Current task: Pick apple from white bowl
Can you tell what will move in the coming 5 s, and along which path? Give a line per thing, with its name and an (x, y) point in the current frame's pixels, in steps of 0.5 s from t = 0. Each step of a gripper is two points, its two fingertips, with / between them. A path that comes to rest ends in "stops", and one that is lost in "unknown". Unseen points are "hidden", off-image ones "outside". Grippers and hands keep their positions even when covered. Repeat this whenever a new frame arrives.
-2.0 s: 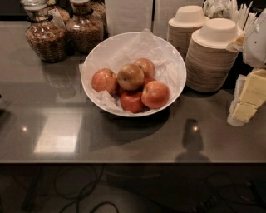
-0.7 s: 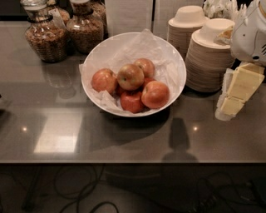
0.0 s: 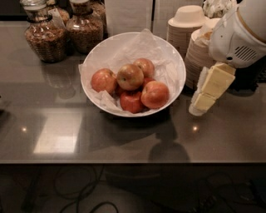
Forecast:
robot gripper: (194, 112)/(196, 42) (173, 104)/(177, 44) (152, 96)/(157, 47) (136, 93)/(141, 50) (129, 98)/(134, 54) (125, 103)/(131, 58) (126, 108)/(133, 62) (124, 100)/(132, 63) (125, 94)/(132, 64) (125, 89)/(132, 64) (123, 86)/(131, 62)

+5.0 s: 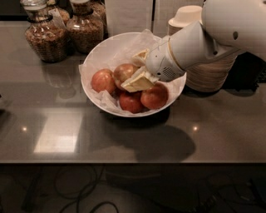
red-green apple: (126, 77) (126, 67) (115, 64) stops
robot gripper: (123, 86)/(131, 62) (128, 68)/(133, 48) (136, 46)/(136, 42) (134, 47)/(135, 43) (133, 50)/(134, 45) (130, 70)/(139, 37) (133, 83)/(148, 27) (135, 81)/(146, 46) (136, 84)/(148, 50) (139, 92)/(155, 47) (150, 105)/(170, 47)

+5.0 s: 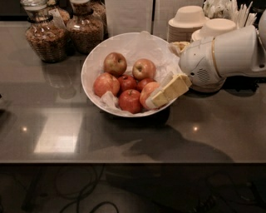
robot gripper: (150, 105)/(170, 47) (156, 112)/(176, 61) (149, 103)/(167, 64) (146, 89)/(156, 69) (147, 97)/(163, 63) (148, 109)/(172, 59) (144, 107)/(164, 70) (143, 107)/(161, 75) (144, 106)/(161, 75) stops

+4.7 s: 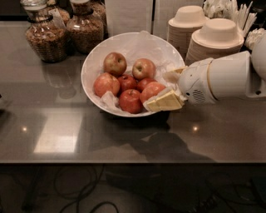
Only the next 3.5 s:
large light red apple: (154, 96) (154, 95) (155, 94) (156, 93) (156, 93) (153, 89) (143, 77) (140, 65)
robot gripper: (146, 106)/(164, 76) (142, 105)/(161, 76) (142, 102)/(157, 78) (142, 101)/(157, 78) (142, 101)/(157, 78) (139, 97)/(153, 74) (129, 85)/(142, 61) (128, 74)/(141, 47)

